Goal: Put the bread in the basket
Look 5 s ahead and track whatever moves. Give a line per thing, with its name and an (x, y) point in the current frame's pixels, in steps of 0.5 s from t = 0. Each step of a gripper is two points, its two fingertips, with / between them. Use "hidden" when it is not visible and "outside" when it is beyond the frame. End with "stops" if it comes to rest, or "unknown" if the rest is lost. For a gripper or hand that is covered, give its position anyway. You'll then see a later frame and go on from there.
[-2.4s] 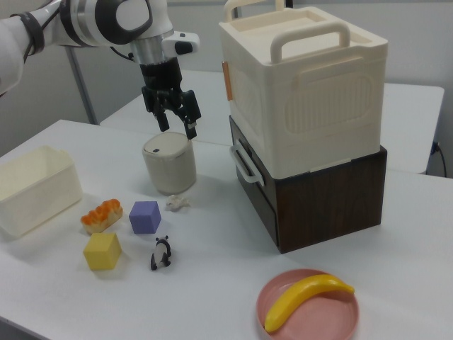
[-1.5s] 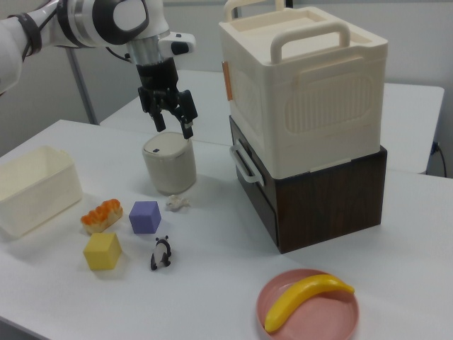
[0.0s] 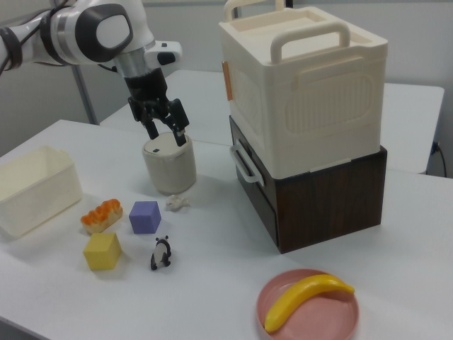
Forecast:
gripper: (182, 144)/(157, 138) (181, 146)/(156, 140) (172, 147)/(146, 142) (140, 146)/(113, 143) (112, 157)/(83, 157) (122, 168)/(91, 172) (110, 181)/(78, 189) (109, 194)/(78, 200) (113, 202)/(84, 205) (116, 210)/(90, 207) (116, 215)/(92, 211)

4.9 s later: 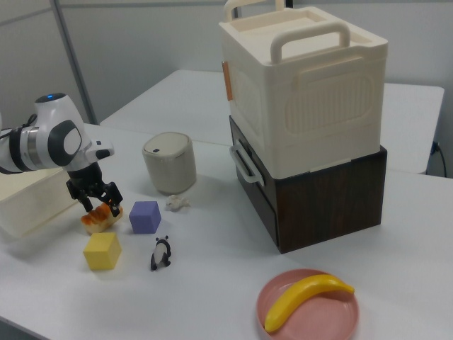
orange-topped bread: (102, 216) (105, 216) (100, 192) (96, 168) (87, 150) (63, 159) (38, 167) (18, 174) hidden hidden hidden
gripper: (116, 215)/(92, 211) (113, 217)/(97, 214) (107, 217)/(103, 216) (102, 178)/(100, 178) (91, 146)/(88, 146) (43, 149)/(39, 149) (3, 159)/outside (13, 159)/outside (18, 156)/outside (50, 141)/(20, 140) (115, 119)/(87, 116)

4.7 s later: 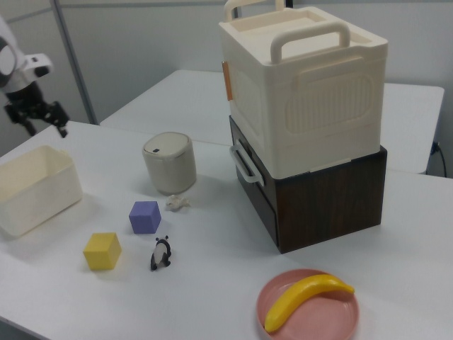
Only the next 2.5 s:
gripper: (66, 136)/(37, 134) (133, 111)/(104, 107) (142, 118)/(113, 114) (122, 115)/(94, 111) (132, 116)/(104, 111) (143, 117)/(116, 111)

